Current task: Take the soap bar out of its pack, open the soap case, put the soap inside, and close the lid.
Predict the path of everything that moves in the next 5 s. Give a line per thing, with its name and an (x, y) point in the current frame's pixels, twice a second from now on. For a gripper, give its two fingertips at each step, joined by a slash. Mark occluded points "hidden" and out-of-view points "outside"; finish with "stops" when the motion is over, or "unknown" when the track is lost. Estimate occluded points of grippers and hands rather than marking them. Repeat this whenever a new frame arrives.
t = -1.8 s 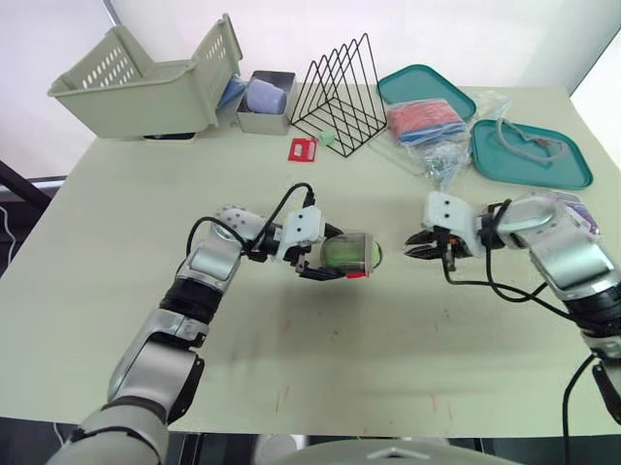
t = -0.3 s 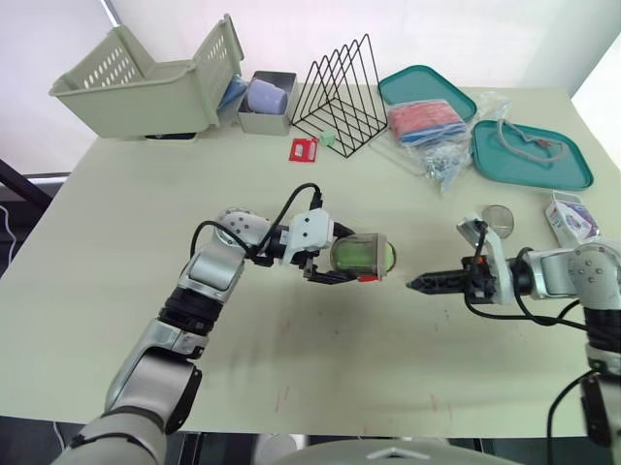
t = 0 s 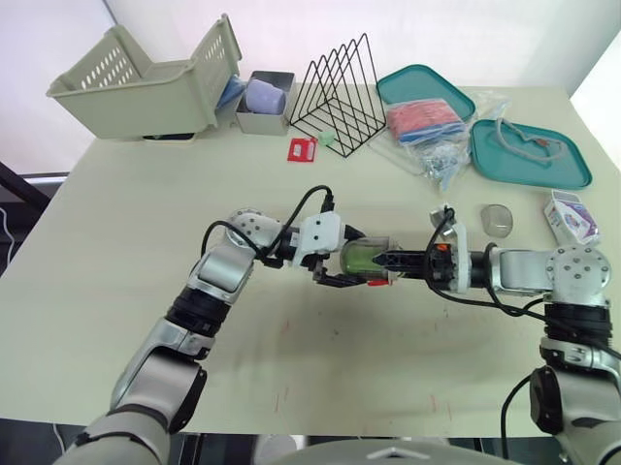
translucent grey soap case body: (370, 260) (373, 257) (372, 253) (374, 255) (381, 259) (410, 238) (416, 239) (408, 248) (406, 247) stops
green soap bar: (375, 259) (376, 256) (376, 253) (379, 254) (385, 258) (416, 238) (421, 239) (412, 247) (410, 246) (409, 245) (405, 245)
left gripper: (369, 281)/(372, 239) (372, 279)/(374, 236) (371, 276)/(373, 233) (371, 279)/(373, 233) (358, 257)/(356, 213) (364, 257)/(358, 213) (388, 263)/(378, 219) (407, 265)/(396, 224) (412, 263)/(402, 223) (411, 259)/(402, 226) (405, 257)/(398, 229)
right gripper: (372, 260)/(380, 265) (361, 257)/(372, 263) (365, 254)/(374, 260) (367, 259)/(376, 263) (374, 265)/(381, 267) (410, 254)/(417, 230) (418, 258)/(420, 222) (409, 265)/(409, 230) (407, 265)/(407, 231) (406, 265)/(406, 230) (409, 263)/(411, 227)

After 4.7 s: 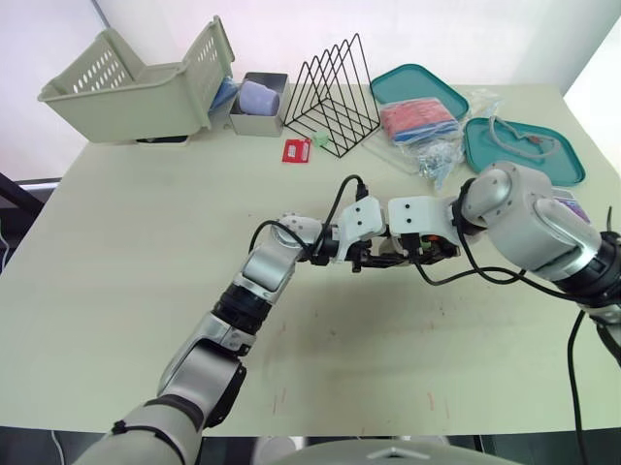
translucent grey soap case body: (405, 246) (400, 246) (395, 247) (391, 251) (391, 269) (392, 283) (394, 282) (397, 280) stops
green soap bar: (408, 245) (403, 245) (397, 246) (392, 250) (391, 268) (392, 282) (394, 281) (397, 279) stops
clear grey soap case lid: hidden hidden hidden hidden hidden (497, 221) (498, 221) (499, 221) (499, 221) (497, 221) (484, 212)
left gripper: (409, 257)/(402, 229) (403, 258)/(395, 230) (396, 259)/(389, 231) (390, 263)/(384, 236) (389, 282)/(384, 252) (390, 296)/(384, 265) (392, 295)/(386, 264) (394, 294)/(389, 263) (396, 293)/(390, 262) stops
right gripper: (406, 265)/(406, 230) (411, 262)/(414, 225) (417, 258)/(423, 220) (431, 257)/(440, 218) (475, 268)/(493, 230) (508, 272)/(532, 237) (497, 248)/(514, 224) (487, 224)/(495, 211) (483, 216)/(488, 207) (483, 219)/(487, 210) (475, 215)/(480, 205)

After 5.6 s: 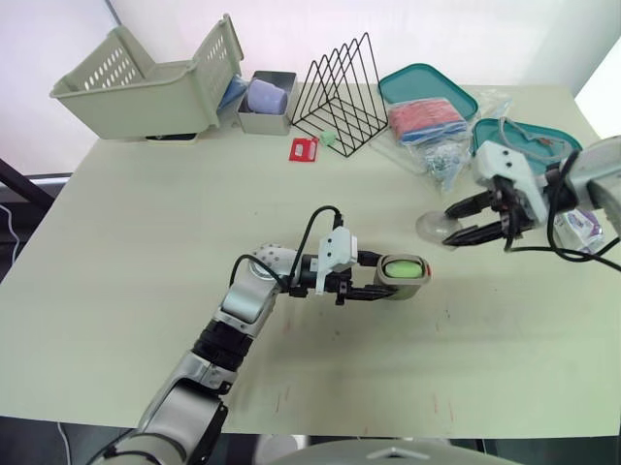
clear grey soap case lid: (439, 229) (417, 260) (413, 261) (408, 262) (404, 264) (403, 266) (406, 265) stops
right gripper: (441, 243)/(444, 213) (423, 273)/(419, 239) (418, 275)/(414, 241) (413, 276)/(409, 243) (407, 278)/(403, 245) (404, 280)/(400, 248) (407, 279)/(402, 247) stops

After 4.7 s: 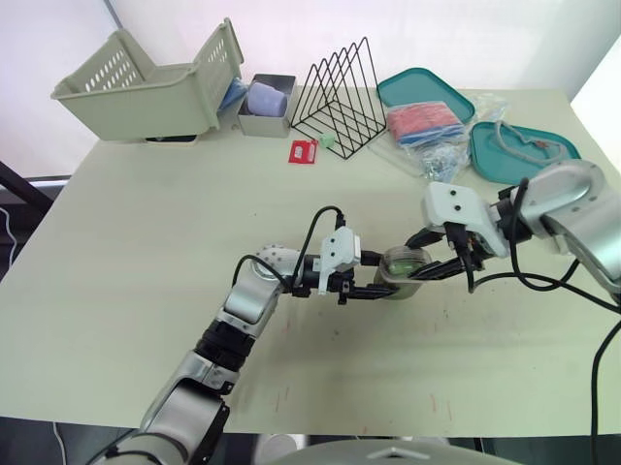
right gripper: (408, 277)/(404, 245) (408, 275)/(406, 243) (412, 272)/(410, 241) (411, 279)/(408, 247) (411, 290)/(405, 245) (411, 288)/(404, 242) (411, 286)/(406, 239) (413, 283)/(406, 236) (422, 280)/(416, 233) (444, 269)/(441, 229) (430, 243)/(430, 228)

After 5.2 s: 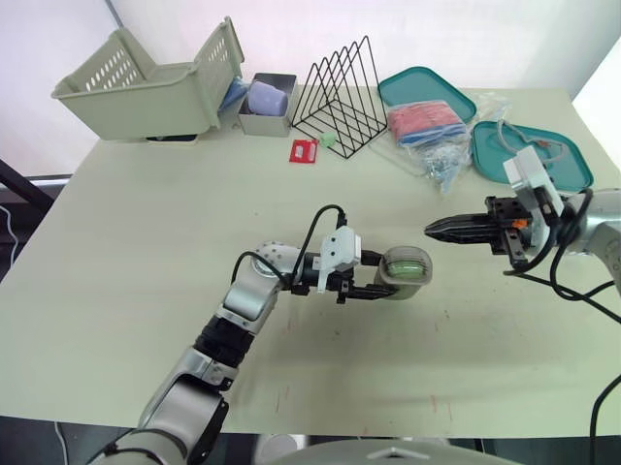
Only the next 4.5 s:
translucent grey soap case body: (402, 276) (401, 276) (401, 276) (400, 276) (399, 275) (395, 272) (388, 275) (383, 286) stops
green soap bar: (402, 275) (401, 275) (401, 275) (400, 275) (399, 274) (395, 270) (388, 273) (384, 286) stops
clear grey soap case lid: (407, 264) (407, 264) (406, 264) (405, 265) (404, 264) (398, 257) (387, 251) (379, 258) stops
left gripper: (399, 290)/(393, 260) (399, 289)/(393, 260) (399, 289)/(393, 260) (399, 289)/(393, 260) (398, 288)/(392, 259) (395, 283)/(389, 257) (389, 277)/(383, 262) (386, 275)/(379, 275) (374, 270)/(363, 264) (327, 258)/(308, 232)
right gripper: (424, 232)/(425, 228) (414, 254)/(415, 249) (412, 253)/(413, 249) (410, 255)/(411, 251) (422, 263)/(424, 248) (442, 285)/(443, 251) (451, 306)/(451, 257) (446, 303)/(448, 254) (441, 300)/(444, 253) (435, 285)/(444, 242)

